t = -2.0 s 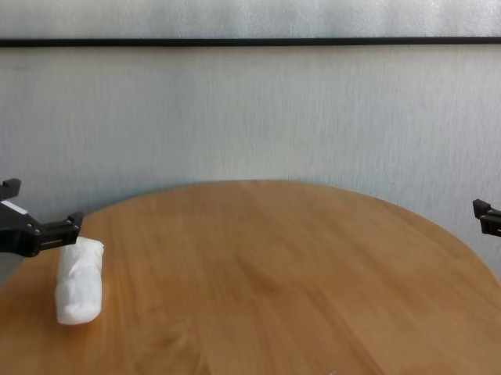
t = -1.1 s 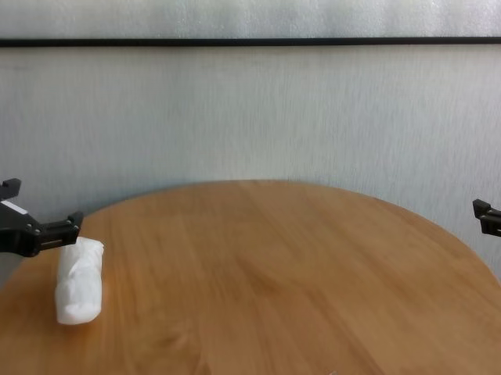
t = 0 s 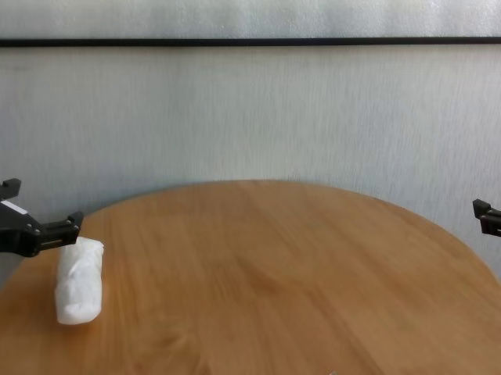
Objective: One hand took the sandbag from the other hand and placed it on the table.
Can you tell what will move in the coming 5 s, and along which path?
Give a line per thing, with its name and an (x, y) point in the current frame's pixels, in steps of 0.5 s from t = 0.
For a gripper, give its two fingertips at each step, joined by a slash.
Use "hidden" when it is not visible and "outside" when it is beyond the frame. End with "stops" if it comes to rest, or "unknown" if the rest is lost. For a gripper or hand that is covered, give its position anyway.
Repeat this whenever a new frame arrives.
robot's left gripper: (18, 172)/(77, 203) (18, 172)/(77, 203) (18, 172)/(77, 203) (18, 172)/(77, 203) (14, 170)/(73, 201) (9, 172)/(70, 201) (14, 188)/(77, 209) (17, 207)/(82, 222) (19, 224)/(84, 239) (26, 223)/(92, 237) (33, 229)/(99, 242)

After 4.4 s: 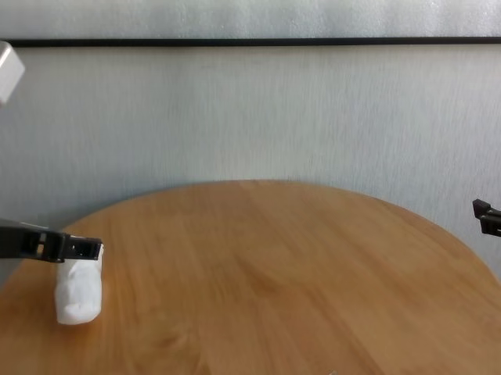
robot's left gripper: (25, 223)/(90, 237) (32, 227)/(97, 240) (39, 240)/(104, 251) (45, 252)/(110, 262) (50, 261)/(115, 271) (49, 266)/(115, 275) (47, 272)/(111, 281) (42, 272)/(106, 281) (45, 273)/(109, 283) stops

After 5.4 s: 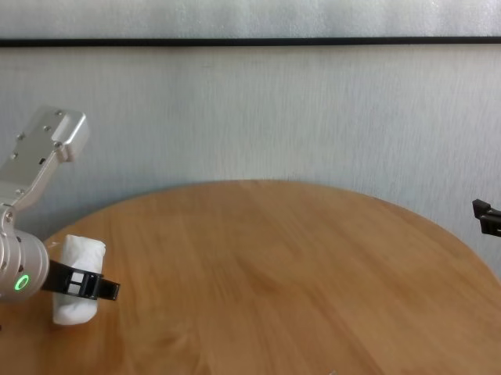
white sandbag: (79, 280) (80, 279) (79, 279) (79, 279) (79, 279) (79, 279) (79, 279) (81, 259) (107, 230) (138, 200) (170, 169)
robot's left gripper: (49, 270)/(104, 281) (57, 271)/(97, 279) (61, 272)/(93, 279) (62, 272)/(92, 278) (62, 272)/(92, 278) (62, 272)/(92, 278) (60, 270)/(90, 275) (61, 253)/(91, 259) (80, 228)/(110, 235) (107, 192)/(136, 201) (148, 157)/(176, 169)

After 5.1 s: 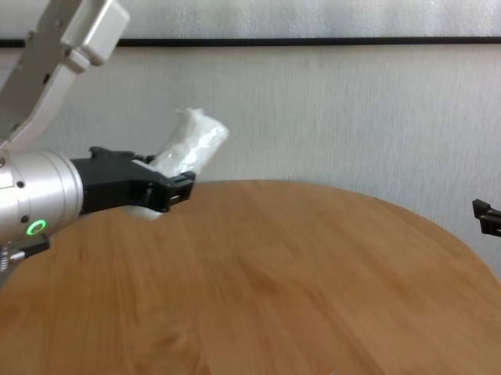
white sandbag: (176, 163) (214, 134) (254, 105) (281, 96) (291, 95) (290, 98) stops
robot's left gripper: (157, 151)/(184, 163) (197, 121)/(224, 136) (239, 93)/(266, 109) (268, 81)/(296, 97) (276, 81)/(304, 97) stops
robot's right gripper: (470, 204)/outside (470, 204)/outside (470, 204)/outside (470, 204)/outside (470, 204)/outside (470, 204)/outside (470, 204)/outside (470, 198)/outside (470, 179)/outside (462, 160)/outside (453, 133)/outside

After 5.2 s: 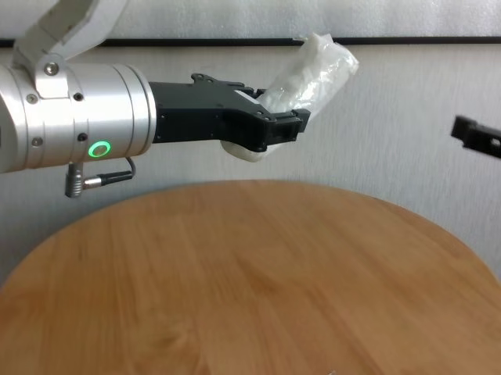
robot's right gripper: (447, 119)/outside (416, 86)/(460, 112) (379, 63)/(414, 106) (349, 53)/(382, 100) (330, 50)/(362, 99) (316, 49)/(347, 99) (305, 44)/(334, 96) (300, 46)/(329, 97) (299, 47)/(329, 97) (297, 43)/(327, 94) (291, 39)/(321, 91)

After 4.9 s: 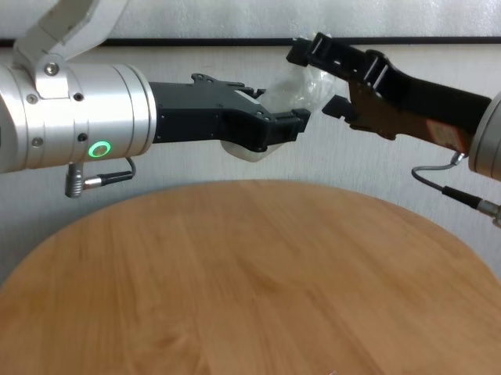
robot's left gripper: (275, 84)/(302, 100) (275, 84)/(302, 100) (275, 84)/(302, 100) (275, 84)/(302, 100) (275, 84)/(302, 100) (275, 84)/(302, 100) (275, 84)/(302, 99) (273, 83)/(305, 101) (266, 79)/(313, 106) (261, 76)/(317, 109) (259, 75)/(317, 108)
robot's right gripper: (292, 40)/(322, 92) (291, 42)/(318, 89) (296, 49)/(315, 83) (299, 53)/(314, 79) (299, 53)/(314, 79) (299, 52)/(313, 79) (298, 54)/(312, 80) (296, 58)/(311, 84) (298, 60)/(312, 87) (307, 57)/(321, 83) (305, 59)/(319, 85)

